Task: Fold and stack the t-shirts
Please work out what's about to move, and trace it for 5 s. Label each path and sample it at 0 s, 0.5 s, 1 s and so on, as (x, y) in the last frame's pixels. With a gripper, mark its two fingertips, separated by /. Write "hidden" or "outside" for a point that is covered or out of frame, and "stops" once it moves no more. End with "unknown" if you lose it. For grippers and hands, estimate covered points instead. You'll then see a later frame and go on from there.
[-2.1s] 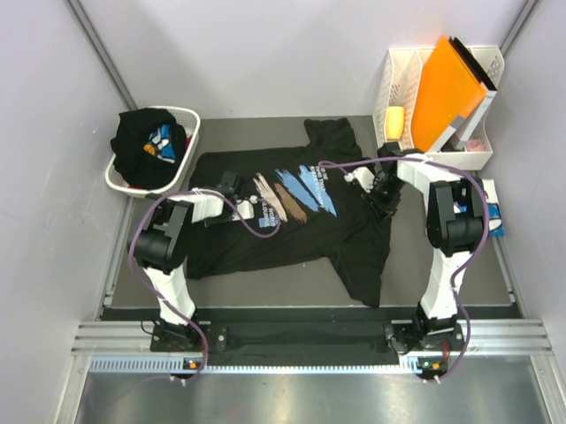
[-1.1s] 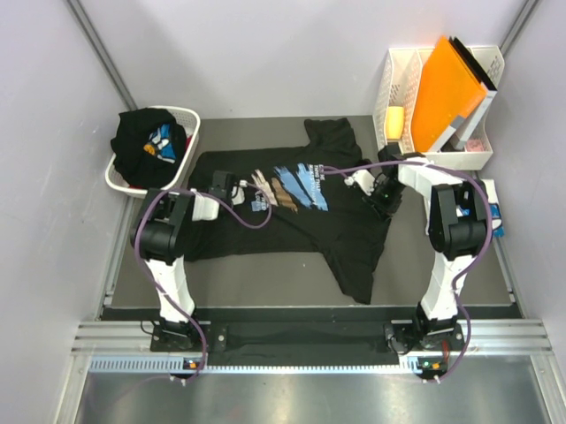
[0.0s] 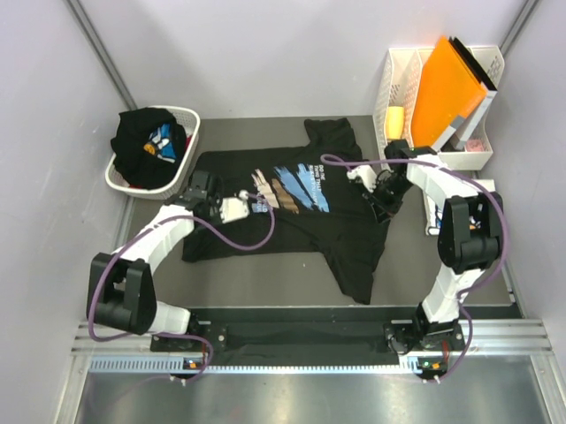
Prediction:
robot's left gripper: (198, 219)/(198, 219) (198, 255)/(198, 255) (191, 249)/(191, 249) (184, 250)/(184, 250) (183, 255)/(183, 255) (179, 249)/(181, 258) (181, 209)/(182, 213) (191, 229)/(191, 232) (194, 238)/(194, 238) (185, 226)/(185, 227) (174, 215)/(181, 226)
robot's right gripper: (379, 222)/(379, 222) (376, 232)/(376, 232) (374, 237)/(374, 237) (377, 239)/(377, 239) (384, 241)/(384, 241) (388, 246)/(388, 246) (387, 240)/(387, 238) (383, 231)/(385, 223) (378, 242)/(378, 241) (372, 258)/(372, 243) (345, 280)/(343, 265)

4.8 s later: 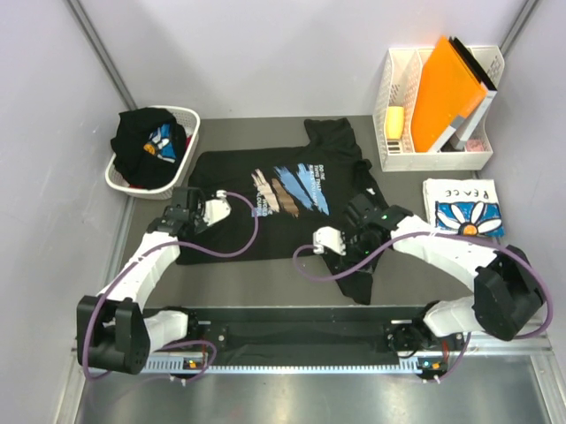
robot's left gripper: (176, 219)/(182, 229) (172, 209)/(179, 220) (170, 207)/(176, 219) (168, 204)/(173, 216) (162, 203)/(168, 216) (162, 205)/(169, 219) (163, 208)/(169, 222) (166, 212)/(172, 225) (169, 213)/(175, 227) stops
robot's right gripper: (355, 271)/(354, 255) (344, 293)/(341, 278) (345, 300)/(343, 289) (343, 293)/(343, 289) (344, 292)/(344, 292) (342, 274)/(342, 274) (355, 238)/(355, 238) (355, 239)/(355, 223) (351, 273)/(350, 261) (346, 268)/(346, 258) (346, 261)/(346, 261)

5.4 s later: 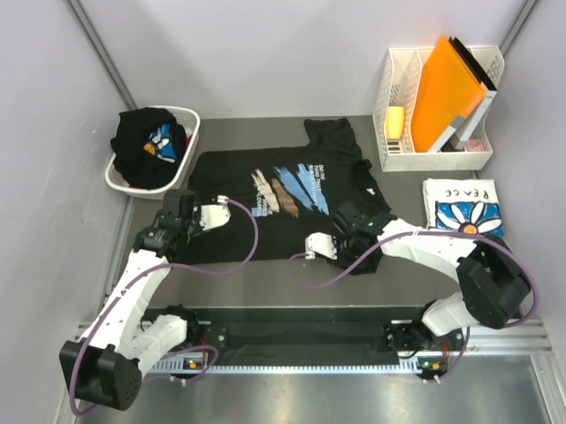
robot's right gripper: (349, 264)/(348, 260) (349, 265)/(349, 265) (341, 279)/(341, 278) (336, 303)/(330, 286) (346, 236)/(352, 220) (361, 260)/(366, 249) (366, 264)/(371, 253) (364, 259)/(368, 248) (363, 264)/(368, 254) (364, 263)/(364, 262) (385, 283)/(385, 283)

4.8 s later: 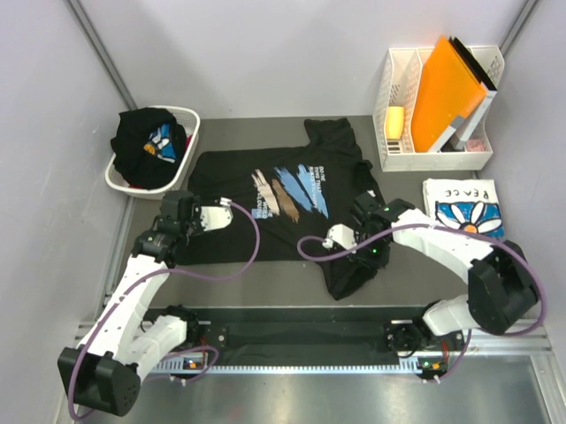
robot's left gripper: (174, 208)/(179, 222) (175, 208)/(180, 222) (185, 219)/(189, 233) (211, 235)/(213, 251) (196, 218)/(208, 248) (170, 188)/(192, 213) (160, 166)/(186, 191) (160, 153)/(186, 180) (162, 152)/(187, 179) (178, 170)/(197, 199) (195, 195)/(208, 223)
robot's right gripper: (374, 269)/(374, 269) (391, 297)/(390, 294) (373, 263)/(373, 263) (371, 240)/(371, 240) (370, 269)/(370, 269) (356, 286)/(356, 286) (349, 290)/(349, 290) (340, 306)/(340, 306) (334, 316)/(334, 316) (339, 235)/(339, 234) (364, 189)/(366, 186)

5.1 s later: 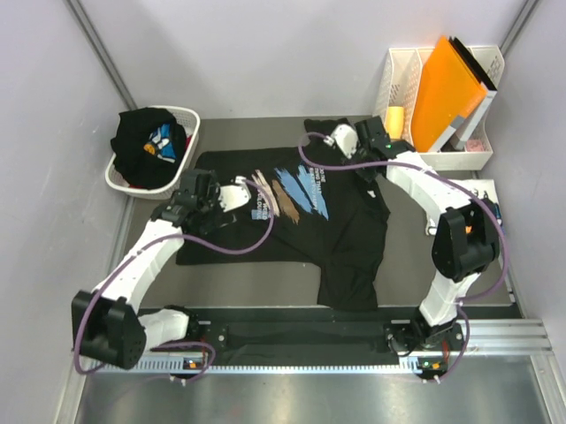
robot's left gripper: (198, 190)/(211, 217) (221, 178)/(221, 178) (230, 168)/(230, 168) (233, 166)/(233, 166) (232, 166)/(232, 166) (232, 173)/(232, 173) (237, 170)/(237, 170) (238, 167)/(238, 167) (243, 168)/(243, 168) (240, 165)/(240, 165) (238, 163)/(238, 163)
robot's right gripper: (367, 173)/(372, 167) (376, 142)/(376, 142) (354, 148)/(354, 148) (349, 167)/(349, 167) (368, 167)/(368, 167) (373, 159)/(373, 159) (357, 151)/(357, 151) (356, 157)/(356, 157) (361, 147)/(361, 147) (368, 140)/(368, 140) (362, 140)/(366, 136)

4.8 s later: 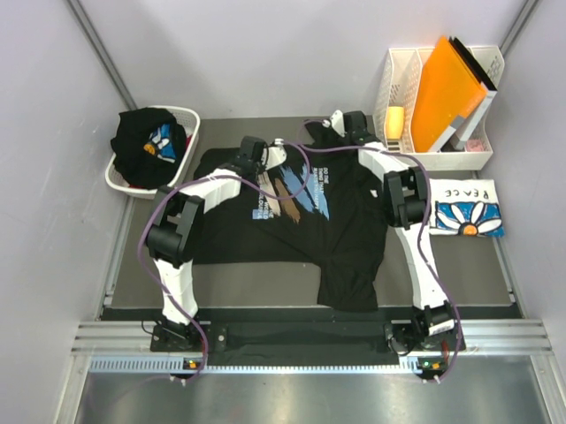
robot's left gripper: (240, 165)/(240, 165) (237, 155)/(237, 155) (211, 140)/(224, 152) (214, 148)/(224, 159) (228, 164)/(228, 164) (240, 169)/(240, 169) (244, 171)/(244, 171) (221, 129)/(233, 138) (226, 152)/(229, 155) (217, 157)/(222, 161) (219, 157)/(219, 157)
robot's right gripper: (367, 140)/(367, 140) (356, 138)/(356, 138) (350, 179)/(350, 179) (349, 180)/(350, 180) (350, 180)/(350, 180) (350, 180)/(351, 180) (354, 180)/(354, 180) stops

